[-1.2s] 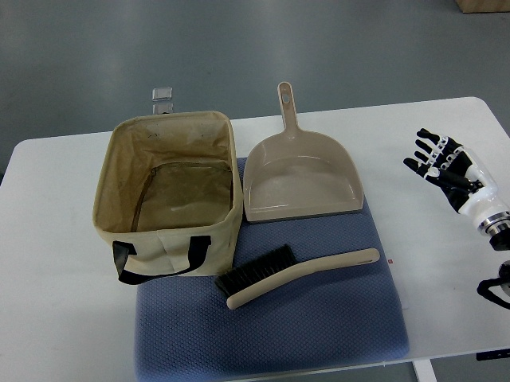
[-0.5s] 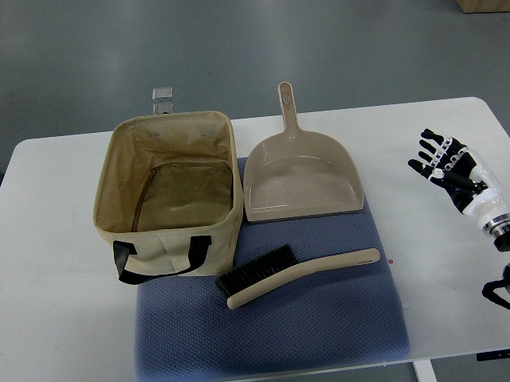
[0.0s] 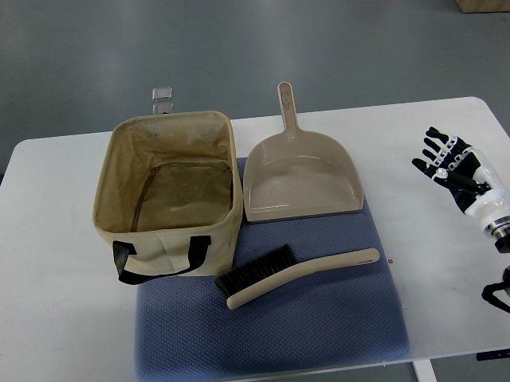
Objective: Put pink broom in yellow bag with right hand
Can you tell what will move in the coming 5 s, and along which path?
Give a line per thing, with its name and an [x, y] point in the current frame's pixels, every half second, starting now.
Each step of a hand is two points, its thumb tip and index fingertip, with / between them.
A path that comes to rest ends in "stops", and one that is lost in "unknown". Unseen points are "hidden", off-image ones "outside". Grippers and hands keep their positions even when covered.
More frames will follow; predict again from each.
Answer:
white and black right robot hand: [413, 161]/[426, 133] [414, 159]/[429, 130] [414, 160]/[425, 121] [375, 236]/[358, 196] [376, 213]/[350, 180] [386, 189]/[363, 154] [395, 181]/[373, 145] [397, 197]/[373, 164] [375, 218]/[346, 189] [353, 238]/[321, 214] [338, 267]/[302, 247]

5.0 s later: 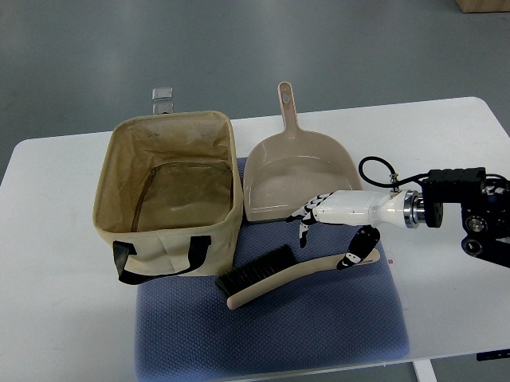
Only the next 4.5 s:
pink broom with black bristles: [292, 273] [292, 273] [292, 273] [309, 247] [331, 215] [353, 183] [360, 99] [293, 57] [233, 137] [207, 168]
white and black right robot hand: [338, 267]/[302, 247] [343, 271]/[307, 251] [348, 275]/[313, 256] [363, 242]/[334, 226] [380, 200]/[358, 187] [398, 158]/[382, 149] [408, 73]/[393, 62] [350, 20]/[334, 11] [274, 75]/[252, 61] [280, 79]/[257, 52]

